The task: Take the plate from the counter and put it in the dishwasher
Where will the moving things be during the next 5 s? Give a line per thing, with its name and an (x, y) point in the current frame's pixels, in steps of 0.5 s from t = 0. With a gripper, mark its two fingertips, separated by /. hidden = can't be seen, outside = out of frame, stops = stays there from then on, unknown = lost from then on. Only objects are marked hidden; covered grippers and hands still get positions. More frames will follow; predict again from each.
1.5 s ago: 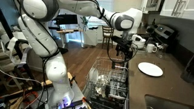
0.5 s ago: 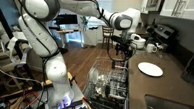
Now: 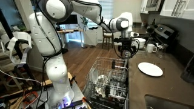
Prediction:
gripper: (131, 58)/(122, 56) (139, 59)/(129, 60) (142, 61)/(132, 62) (142, 61)/(132, 62) (142, 61)/(133, 62) (144, 62)/(135, 65) (145, 63)/(137, 66) (145, 64)/(136, 66) (144, 64)/(136, 67) (145, 63)/(137, 67) (147, 65)/(140, 68)

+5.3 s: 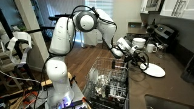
white plate: (153, 70) (154, 70) (155, 71) (155, 71) (157, 71) (158, 71) (158, 71) (155, 68) (152, 65) (149, 64) (146, 64)
gripper: (146, 66)/(141, 68) (146, 66)/(142, 68) (146, 67)/(142, 69) (148, 66)/(143, 69) (146, 68)/(145, 69) (147, 68)/(146, 68) (146, 66)/(146, 66) (144, 64)/(144, 64) (141, 62)/(141, 62) (137, 59)/(137, 60) (134, 58)/(134, 59)

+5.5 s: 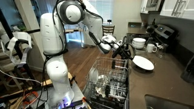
white plate: (143, 63) (140, 61) (137, 59) (136, 59) (135, 59) (131, 59) (126, 58) (125, 59) (122, 59) (117, 60) (115, 60)
gripper: (133, 59)/(133, 60) (129, 59)/(129, 59) (127, 57)/(127, 58) (126, 57)/(126, 57) (125, 58)/(125, 58) (121, 57)/(121, 57) (117, 57)/(117, 57) (116, 58)/(116, 58) (114, 58)/(113, 58) (109, 58)/(109, 58) (107, 58)/(107, 58)

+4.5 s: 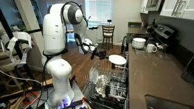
white plate: (117, 60) (115, 60) (113, 60) (111, 60) (109, 60) (107, 59) (106, 60) (104, 62) (101, 65) (100, 66) (100, 68)
gripper: (109, 58)/(109, 58) (107, 58)/(107, 58) (107, 58)/(106, 58) (104, 57)/(104, 58) (100, 56)/(100, 56) (100, 55)/(100, 55) (100, 55)/(100, 55) (99, 57)/(99, 57) (97, 59)/(97, 59) (96, 61)/(96, 61) (96, 62)/(96, 62)

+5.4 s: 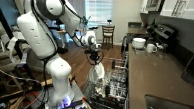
white plate: (99, 70) (97, 71) (96, 71) (96, 73) (97, 75) (97, 75) (97, 75) (97, 75) (96, 76) stops
gripper: (96, 64)/(96, 64) (95, 64)/(95, 64) (94, 64)/(93, 64) (94, 67)/(94, 67) (95, 68)/(94, 68) (95, 69)/(95, 68) (95, 68)/(94, 68) (95, 68)/(94, 68) (94, 69)/(94, 69) stops

